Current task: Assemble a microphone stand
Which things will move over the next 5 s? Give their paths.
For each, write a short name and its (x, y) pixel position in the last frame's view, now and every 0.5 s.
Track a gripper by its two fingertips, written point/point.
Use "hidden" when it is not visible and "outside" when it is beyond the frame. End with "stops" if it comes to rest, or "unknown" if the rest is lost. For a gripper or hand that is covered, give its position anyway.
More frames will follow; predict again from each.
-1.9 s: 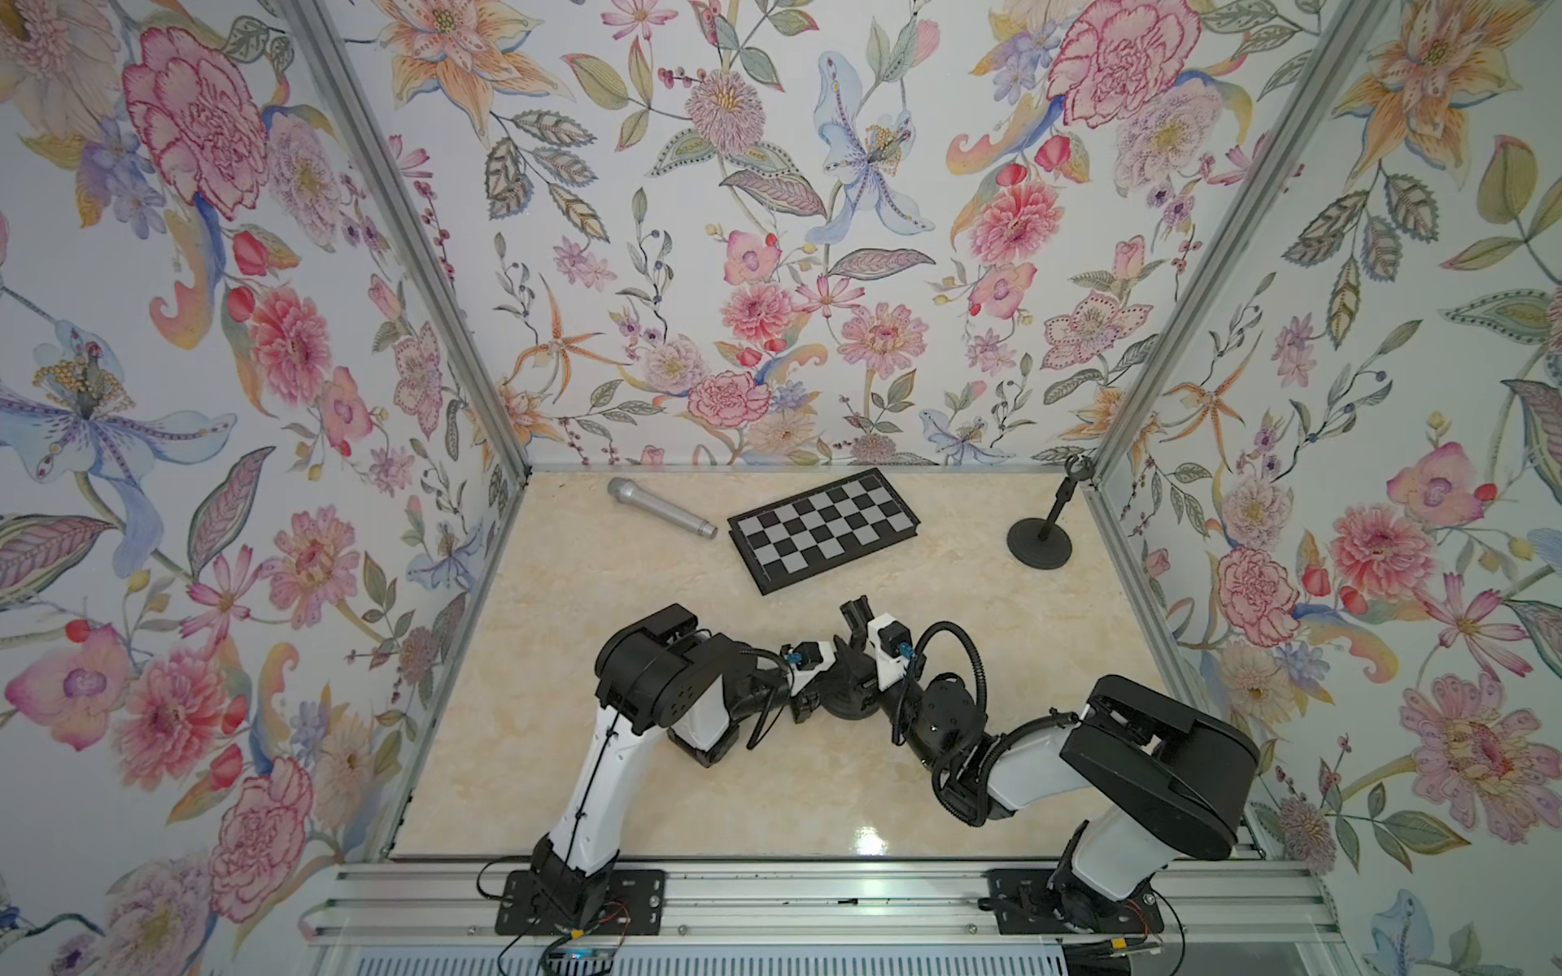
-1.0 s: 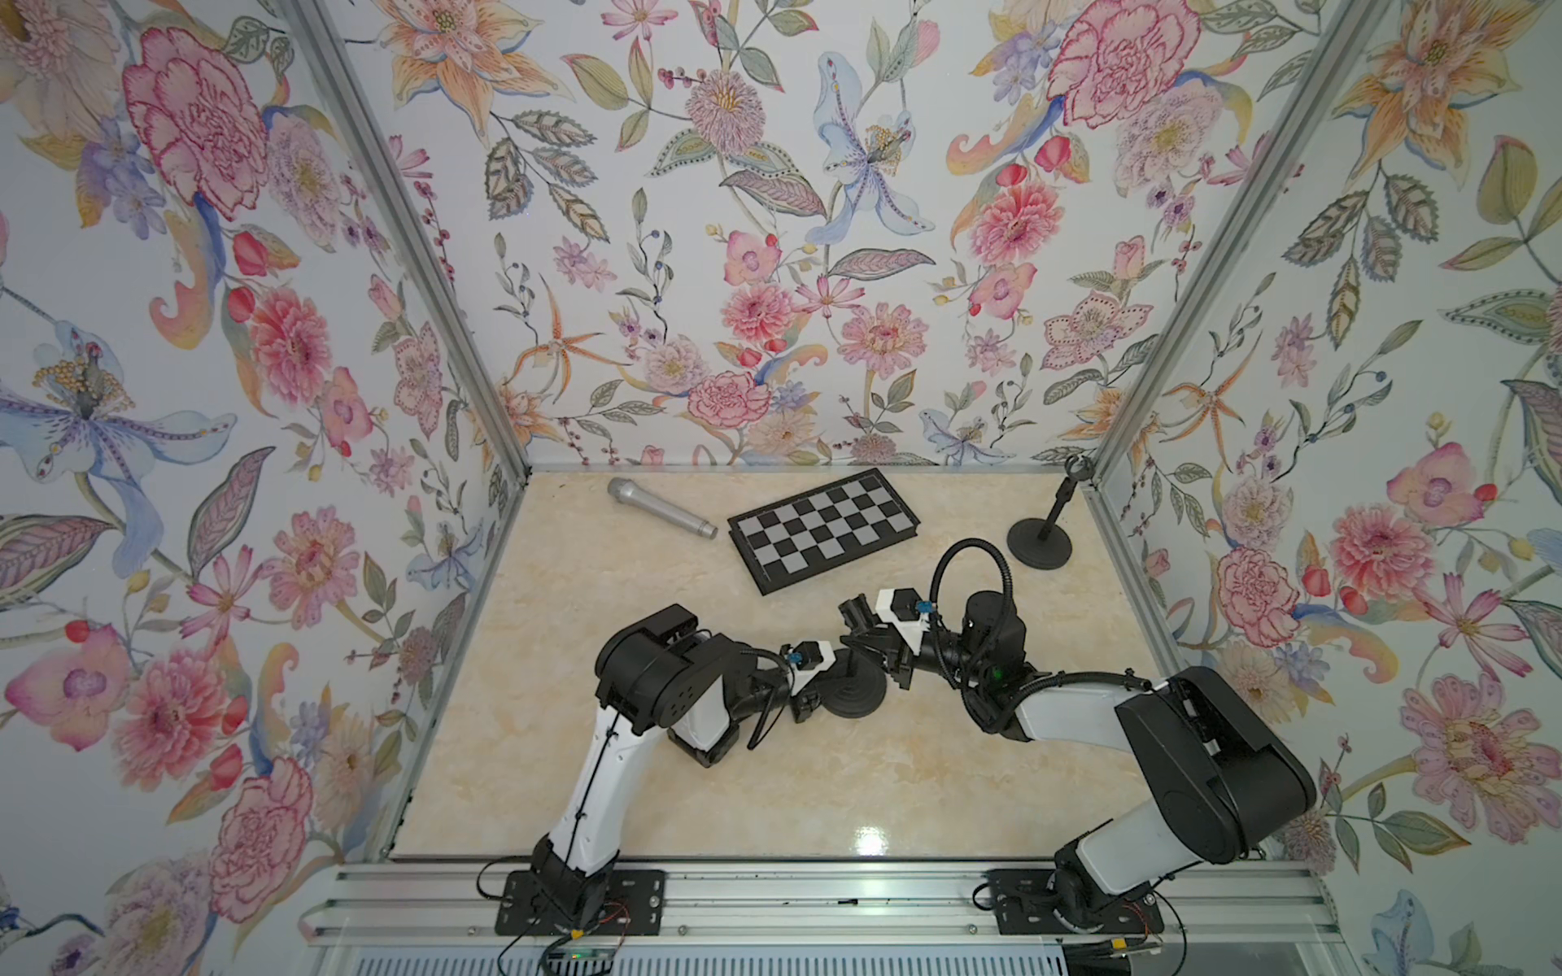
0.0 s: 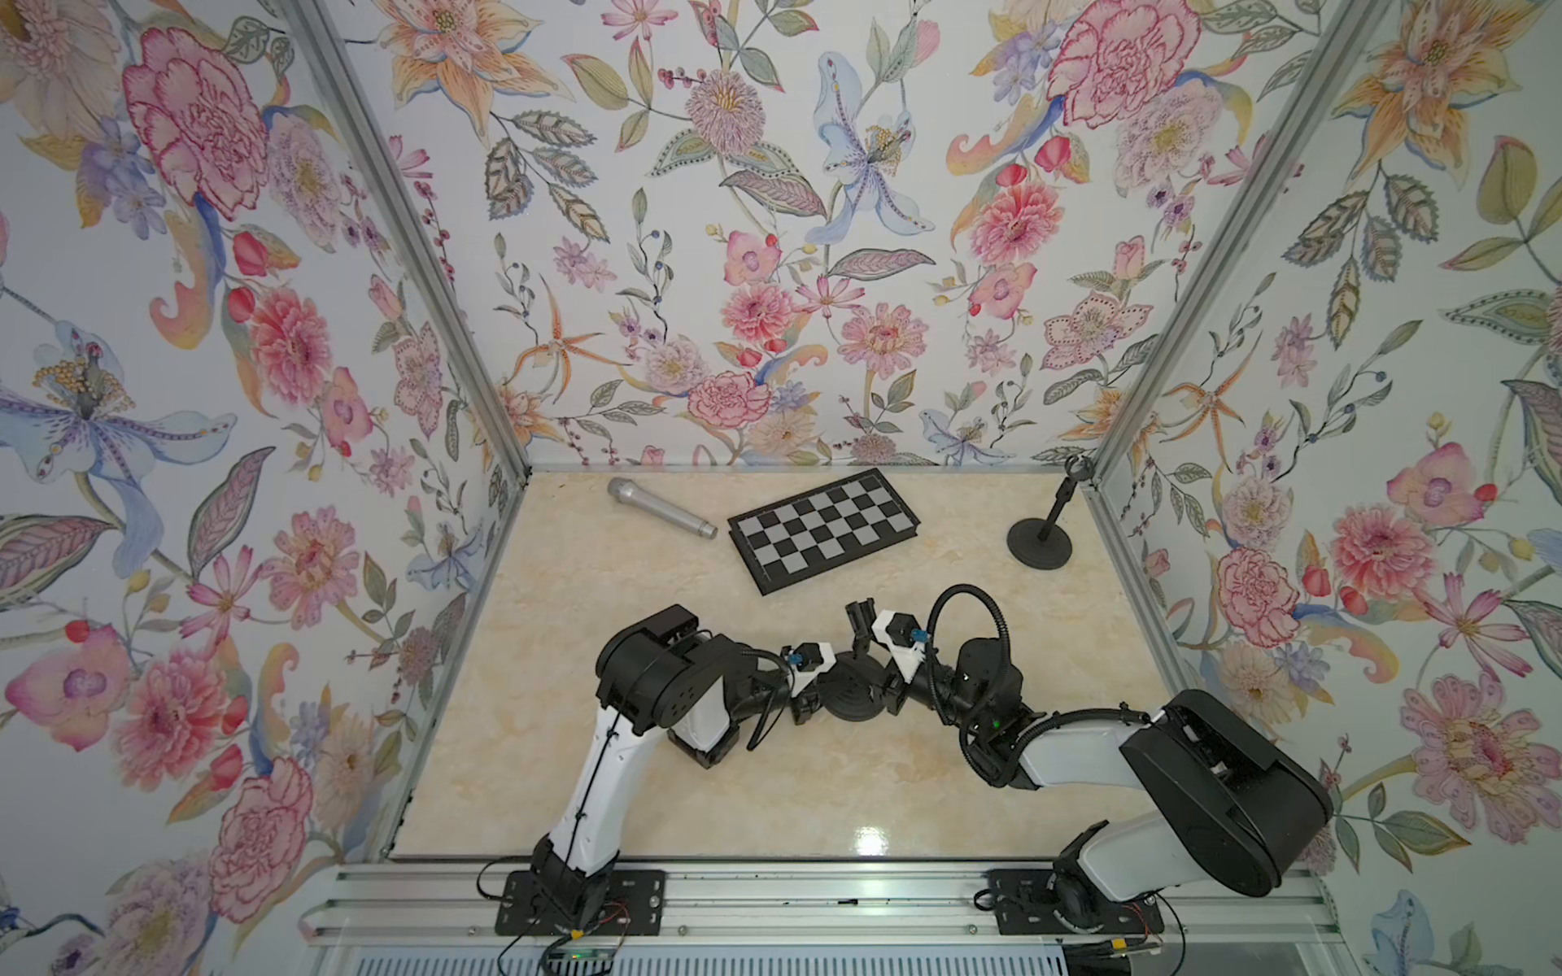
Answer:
black stand pole with clip: (859, 639) (859, 639) (864, 639) (862, 642) (864, 642) (864, 640) (868, 639) (867, 639) (865, 641) (866, 638) (882, 613)
robot's right gripper: (838, 657)/(857, 627) (842, 642)/(843, 622) (850, 639)/(855, 626) (854, 629)/(868, 625) (850, 647)/(868, 619) (852, 637)/(858, 626) (857, 630)/(871, 626) (853, 651)/(872, 626) (852, 640)/(860, 629) (856, 628)/(870, 625) (867, 612)/(881, 609)

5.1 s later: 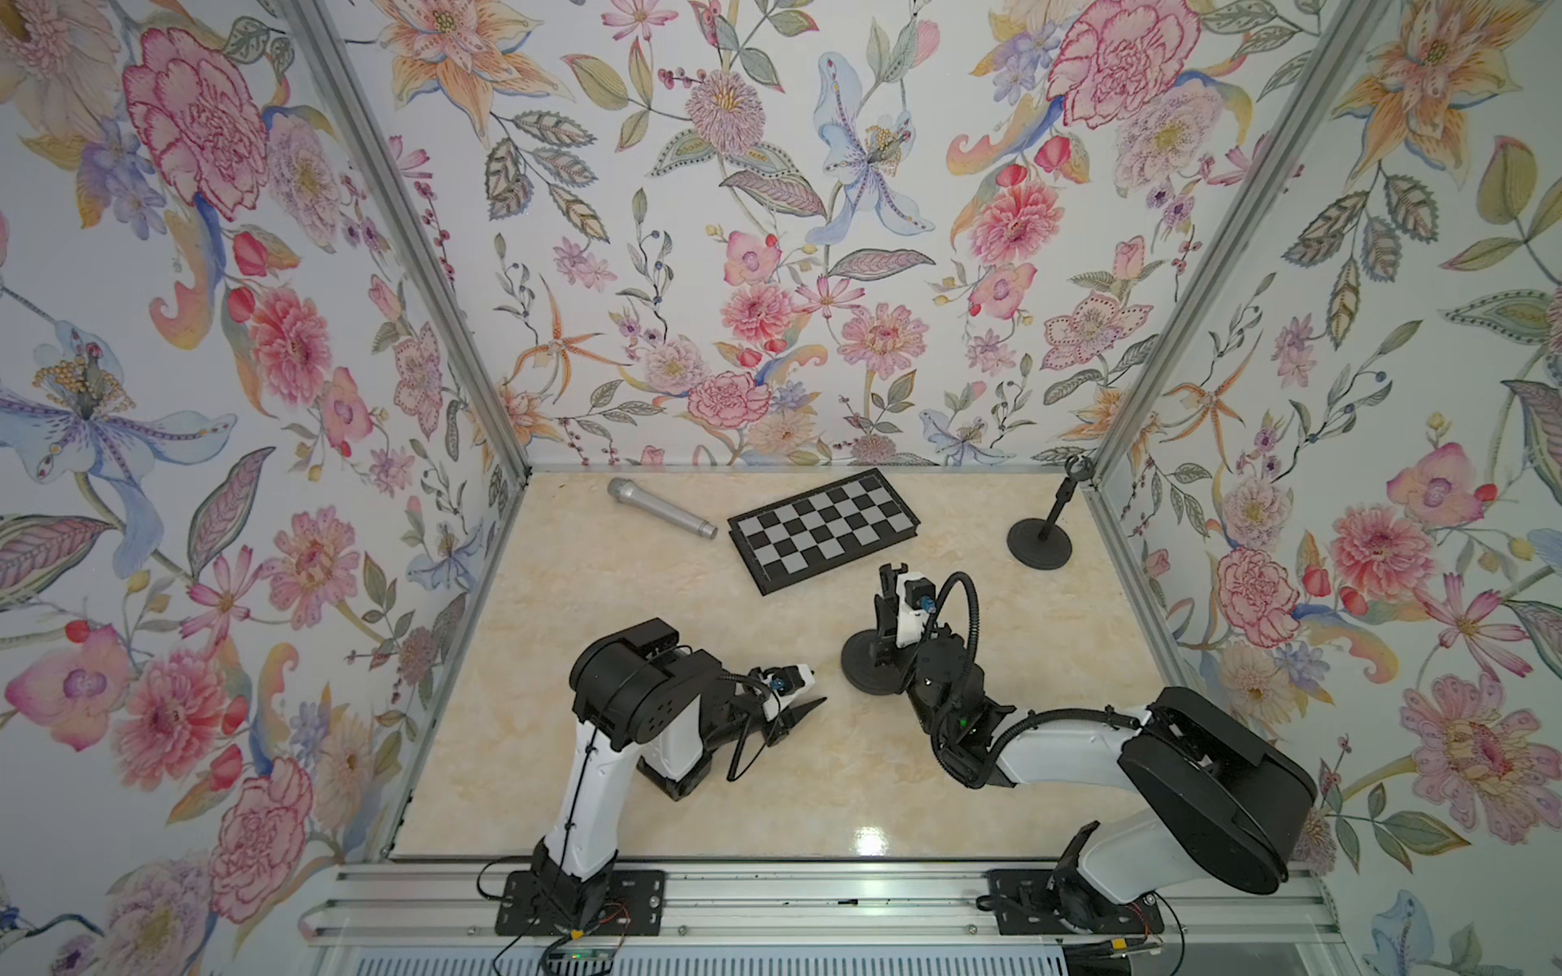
round black stand base: (874, 661) (947, 545) (962, 513) (964, 528) stops
black stand pole with clip: (886, 608) (969, 486) (974, 456) (975, 474) stops
robot's left gripper: (815, 675)/(826, 698) (806, 670)/(822, 703) (787, 661)/(819, 712) (772, 655)/(809, 701) (757, 617)/(803, 658) (752, 587)/(804, 622) (710, 560)/(768, 587) (598, 593)/(660, 605) (567, 588)/(630, 593) stops
robot's right gripper: (878, 595)/(893, 593) (974, 464)/(989, 465) (970, 446)/(984, 446) (972, 465)/(994, 466) (955, 506)/(1010, 506) (948, 593)/(1006, 582) (997, 631)/(1059, 628) (994, 606)/(1054, 606) stops

